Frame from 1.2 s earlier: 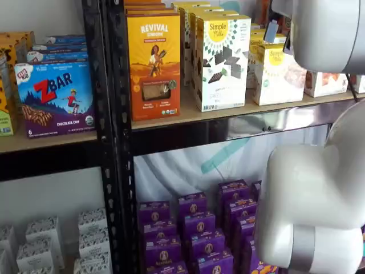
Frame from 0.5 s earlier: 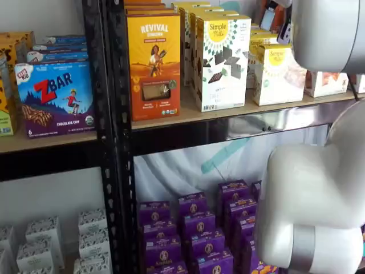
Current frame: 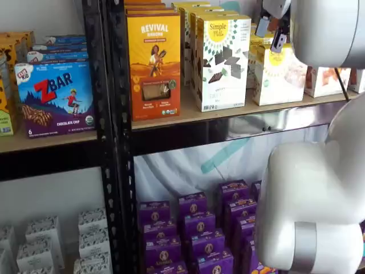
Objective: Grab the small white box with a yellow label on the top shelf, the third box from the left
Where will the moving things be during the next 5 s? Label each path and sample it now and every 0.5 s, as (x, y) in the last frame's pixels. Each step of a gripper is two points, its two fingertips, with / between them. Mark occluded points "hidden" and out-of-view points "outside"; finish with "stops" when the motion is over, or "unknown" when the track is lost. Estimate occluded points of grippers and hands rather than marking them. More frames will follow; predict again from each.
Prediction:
small white box with yellow label: (279, 75) (279, 75) (279, 75) (279, 75) (279, 75) (280, 75) (280, 75) (282, 75) (284, 76) (288, 78) (293, 81)
robot gripper: (259, 36)/(276, 52) (260, 44)/(277, 58) (264, 46)/(280, 62) (266, 47)/(282, 64) (266, 48)/(281, 64) (266, 49)/(280, 65) (267, 51)/(278, 66) (270, 55)/(278, 66) (272, 57)/(279, 66) (276, 58)/(283, 66) (283, 59)/(289, 68)

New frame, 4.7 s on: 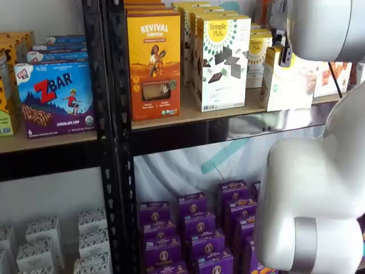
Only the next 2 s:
small white box with yellow label: (290, 79) (295, 82) (301, 86) (305, 91) (309, 97)
robot gripper: (278, 58)/(285, 67) (286, 60)/(292, 69) (293, 62)/(299, 71) (299, 67)/(306, 76) (305, 73)/(311, 82)

